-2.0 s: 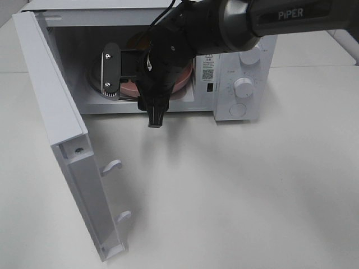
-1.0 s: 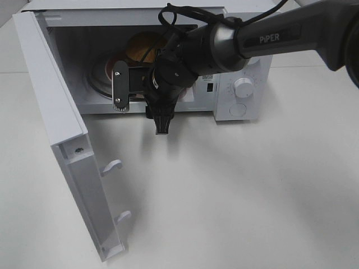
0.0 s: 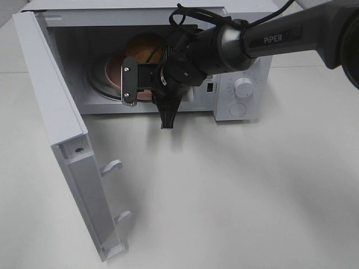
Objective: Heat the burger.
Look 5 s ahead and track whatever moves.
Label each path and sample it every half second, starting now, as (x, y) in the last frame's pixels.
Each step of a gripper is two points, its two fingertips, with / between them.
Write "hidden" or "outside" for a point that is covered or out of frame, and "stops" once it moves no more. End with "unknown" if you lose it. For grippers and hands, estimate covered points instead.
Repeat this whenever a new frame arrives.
pink plate: (149, 76) (149, 71) (149, 74) (146, 80) (152, 90) (174, 104) (196, 119) (235, 140) (290, 154) (328, 163) (329, 164)
burger: (148, 58) (150, 55) (150, 58) (146, 64) (152, 71) (175, 84) (199, 97) (240, 116) (296, 134) (339, 146) (340, 149)
right gripper: (162, 86)/(163, 100) (161, 89)/(161, 96) (161, 91)/(162, 97) (164, 94)/(165, 101) (176, 102)/(176, 109) (202, 117)/(202, 124) (227, 132)/(228, 139) (270, 154)/(270, 162) (318, 174)/(317, 181) (340, 183)/(339, 191) (330, 181)/(329, 192)

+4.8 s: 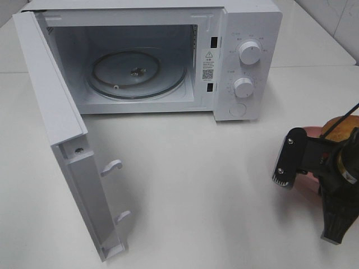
pink plate: (331, 165) (326, 161) stops
burger: (345, 150) (334, 147) (329, 146) stops
right gripper: (333, 184)/(332, 192) (325, 177)/(324, 193) (311, 164)/(316, 178) (291, 148)/(306, 151) outside outside outside outside outside outside outside

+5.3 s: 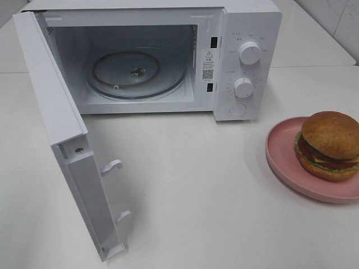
white microwave door: (68, 129) (68, 129) (75, 127) (94, 109) (118, 82) (128, 71) stops
left gripper: outside outside (58, 122)/(45, 104) (84, 110)/(70, 93) (126, 91)/(112, 75) (165, 82)/(148, 69) (200, 81)/(181, 73) (180, 75)/(162, 73) outside outside outside

